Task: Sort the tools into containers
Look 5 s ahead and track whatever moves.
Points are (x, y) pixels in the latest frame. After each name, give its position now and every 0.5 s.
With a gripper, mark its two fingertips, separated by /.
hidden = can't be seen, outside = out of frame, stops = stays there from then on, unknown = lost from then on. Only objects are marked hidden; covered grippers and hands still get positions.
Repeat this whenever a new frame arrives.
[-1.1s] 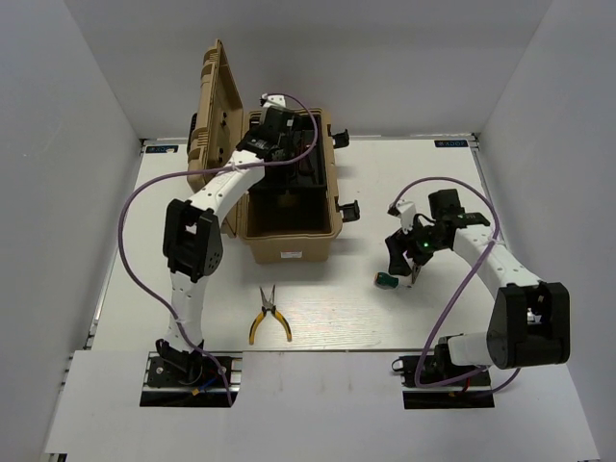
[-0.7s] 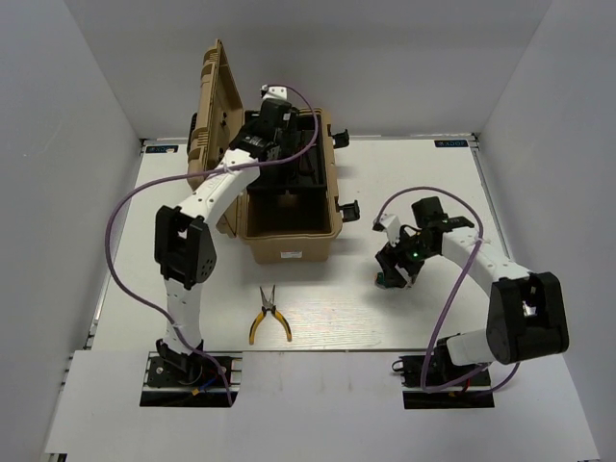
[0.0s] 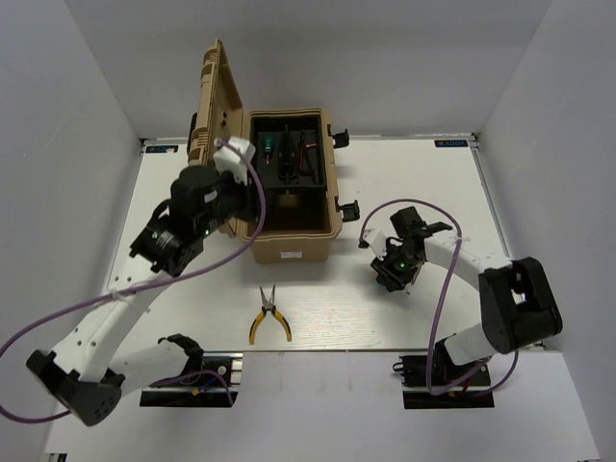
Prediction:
stubby green screwdriver: hidden (330, 173) (287, 142) (269, 135) (268, 163) stops
yellow-handled pliers: (269, 316) (269, 316) (269, 316) (269, 316) (269, 316) (269, 316) (279, 323) (325, 286) (306, 223) (291, 206) (287, 216)
robot's left gripper: (261, 190)/(274, 195) (250, 264)/(265, 272) (239, 303)/(257, 309) (245, 310)/(267, 316) (249, 322)/(273, 329) (245, 330)/(266, 337) (263, 334)/(266, 335) (309, 300)/(312, 302) (282, 232)/(286, 233) (266, 196)/(270, 197) (259, 197)/(277, 203)
robot's right gripper: (389, 289)/(392, 282) (359, 222)/(361, 214) (279, 150)/(284, 146) (263, 139)/(269, 136) (258, 152)/(270, 145) (318, 100)/(328, 93) (360, 164)/(369, 159) (422, 220)/(427, 220) (427, 231)/(441, 232) (418, 245)/(431, 247) (422, 249)/(437, 252)

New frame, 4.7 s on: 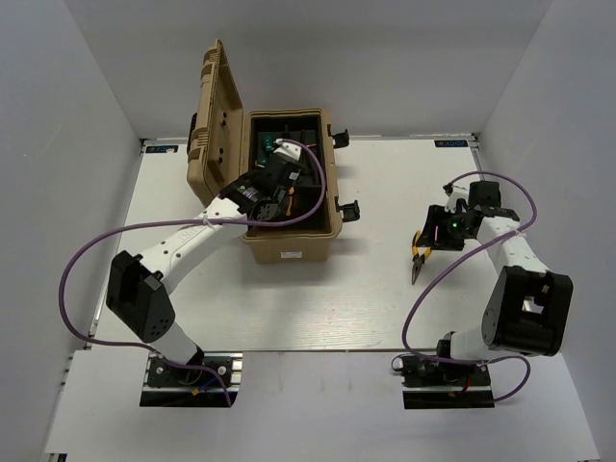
yellow-handled pliers: (287, 203) (287, 221) (286, 224) hidden (286, 225) (286, 225) (286, 225) (286, 225) (286, 225) hidden hidden
yellow-handled pliers: (421, 256) (420, 256) (420, 257) (415, 239) (384, 187) (309, 173) (307, 196) (290, 223) hidden hidden hidden
tan toolbox lid: (216, 138) (216, 138) (216, 138) (216, 138) (216, 138) (216, 138) (216, 138) (218, 137) (273, 141) (289, 165) (289, 165)
robot's left gripper: (265, 197)/(270, 198) (258, 195)/(283, 204) (254, 204)/(285, 220) (271, 212)/(295, 239) (211, 171)/(250, 192) (110, 163)/(159, 150) (148, 189)/(191, 178) (160, 196)/(202, 186) (235, 194)/(271, 199) (252, 197)/(286, 209) (292, 258)/(309, 285)
robot's right gripper: (417, 244)/(433, 247) (425, 252)/(439, 255) (430, 245)/(434, 246) (426, 242)/(428, 242) (391, 151)/(392, 151) (307, 155)/(308, 154) (305, 178)/(311, 174) (309, 187)/(328, 168) (358, 182)/(386, 165) (395, 213)/(425, 202) (403, 253)/(433, 244)

